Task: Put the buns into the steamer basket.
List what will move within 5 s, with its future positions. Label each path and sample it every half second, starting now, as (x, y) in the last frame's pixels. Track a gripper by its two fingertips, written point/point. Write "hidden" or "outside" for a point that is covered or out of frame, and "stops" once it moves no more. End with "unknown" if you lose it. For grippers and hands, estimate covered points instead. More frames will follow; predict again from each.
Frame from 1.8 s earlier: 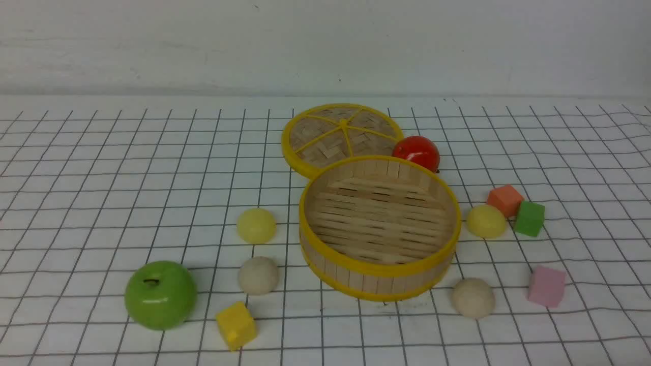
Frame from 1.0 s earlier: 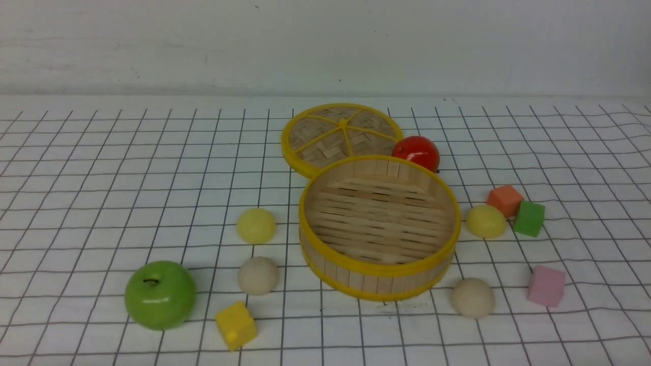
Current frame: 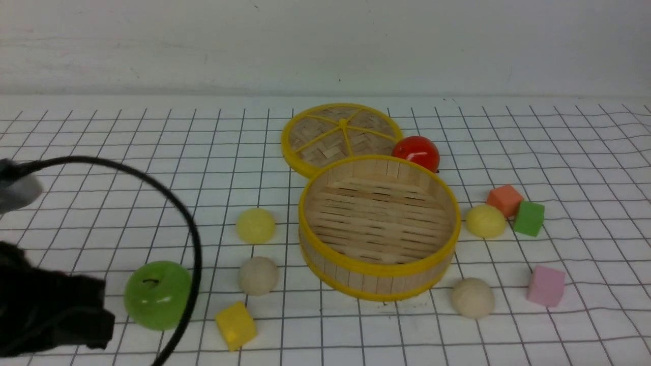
white bun: (258, 276) (258, 276) (259, 276) (259, 277) (267, 266) (343, 236) (363, 234) (364, 241) stops
yellow bun: (256, 226) (256, 226) hidden hidden hidden (256, 226) (256, 226) (256, 226) (253, 225) (248, 223) (272, 218)
robot's left gripper: (107, 313)/(107, 313) (269, 283)/(269, 283) (251, 255)/(279, 256) (263, 262)/(282, 263) (270, 259)/(271, 259) (374, 200)/(374, 200) (366, 216)/(400, 224) (254, 204)/(275, 207) (260, 201)/(282, 204) (264, 209)/(274, 211) (297, 160)/(297, 160)

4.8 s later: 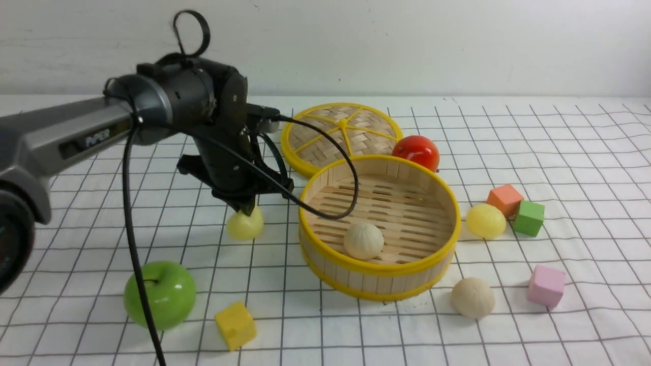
yellow bun: (245, 223) (311, 212) (353, 203) stops
white bun: (473, 298) (473, 298) (473, 298) (473, 298) (473, 298) (473, 298) (473, 298) (473, 298) (473, 298) (475, 300) (488, 290)
robot's left gripper: (261, 202)/(261, 202) (366, 157)/(366, 157) (355, 174)/(381, 181) (331, 66)/(332, 66) (121, 251)/(121, 251) (94, 336)/(94, 336) outside stops
robot's right gripper: outside outside outside outside outside outside (574, 328)/(577, 328) (467, 290)/(489, 285) (455, 279)/(479, 277) (460, 287)/(476, 285) (481, 280)/(483, 279)

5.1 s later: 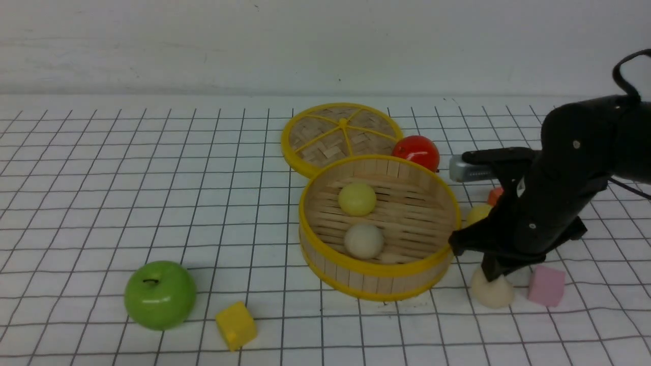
white bun: (492, 287) (448, 257) (408, 230) stops
yellow bun: (486, 222) (486, 222) (486, 222) (486, 222) (486, 222) (483, 220) (428, 201) (389, 189) (394, 195) stops
robot's right gripper: (486, 273)/(488, 273) (412, 212)/(416, 211) (398, 186)/(431, 179) (486, 201)/(512, 200) (478, 210)/(500, 210) (488, 214)/(489, 214) (467, 149)/(468, 149) (389, 186)/(400, 185) (431, 162)/(458, 157) (640, 263)/(640, 263) outside

